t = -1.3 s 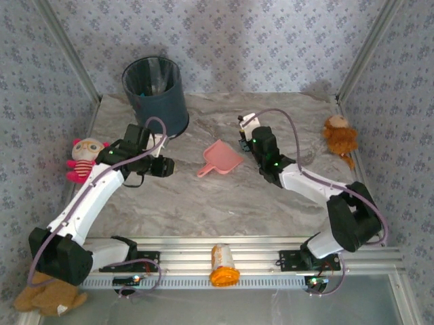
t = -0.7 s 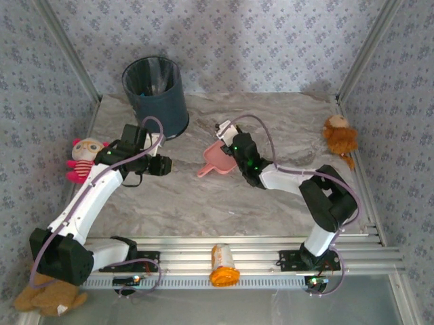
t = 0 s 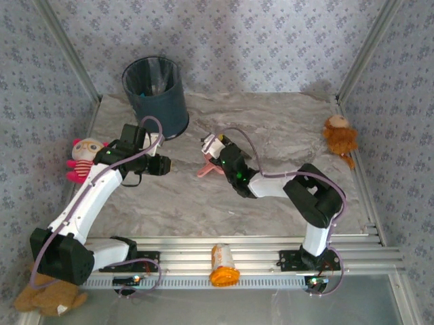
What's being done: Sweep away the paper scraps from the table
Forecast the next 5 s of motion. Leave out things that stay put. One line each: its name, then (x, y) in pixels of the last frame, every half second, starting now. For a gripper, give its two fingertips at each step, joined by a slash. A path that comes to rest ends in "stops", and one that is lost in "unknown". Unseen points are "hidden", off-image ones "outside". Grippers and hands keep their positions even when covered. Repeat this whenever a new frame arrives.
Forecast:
robot's left gripper: (158, 165)/(168, 166) (157, 165)/(167, 166) (157, 166)/(167, 166) (157, 166)/(167, 167) (157, 166)/(167, 167) (157, 166)/(168, 167) (151, 167)/(162, 167) (131, 163)/(143, 161) (123, 160)/(136, 158) (124, 159)/(140, 158) (124, 162)/(144, 161)
robot's right gripper: (215, 140)/(219, 137) (211, 150)/(218, 145) (209, 159)/(220, 151) (208, 168)/(220, 158) (209, 175)/(224, 163) (212, 181)/(228, 169) (226, 183)/(245, 172) (256, 173)/(278, 169) (291, 154)/(316, 159) (296, 155)/(320, 159) (297, 154)/(321, 159)

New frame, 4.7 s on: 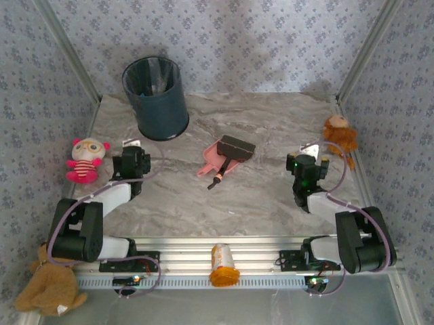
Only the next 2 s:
robot's left gripper: (121, 158)/(141, 156) (124, 158)/(144, 156) (130, 160)/(149, 160) (124, 155)/(147, 153) (124, 155)/(147, 153)

